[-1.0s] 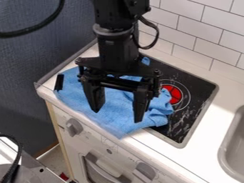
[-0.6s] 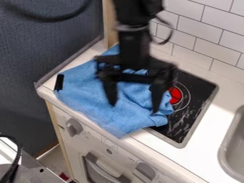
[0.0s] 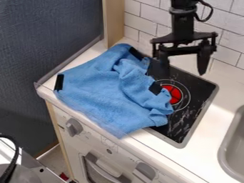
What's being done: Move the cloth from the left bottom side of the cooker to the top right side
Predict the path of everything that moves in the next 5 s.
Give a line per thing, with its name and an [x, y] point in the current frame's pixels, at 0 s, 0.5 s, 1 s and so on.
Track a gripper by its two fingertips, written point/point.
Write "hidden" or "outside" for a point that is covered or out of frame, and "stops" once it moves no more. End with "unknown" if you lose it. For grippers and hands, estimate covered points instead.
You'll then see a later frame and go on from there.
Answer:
blue cloth: [115, 92] [115, 92] [115, 92] [118, 92] [122, 92] [134, 90] [152, 93] [161, 98] [164, 99] stops
black robot gripper: [166, 77]/[201, 75] [156, 85]/[185, 80] [149, 92]/[175, 88] [153, 88]/[171, 85] [158, 84]/[166, 82] [169, 76]/[175, 75] [192, 86]/[198, 86] [206, 96]/[217, 97] [219, 94]/[243, 96] [220, 90]/[243, 94] [209, 92]/[243, 98]

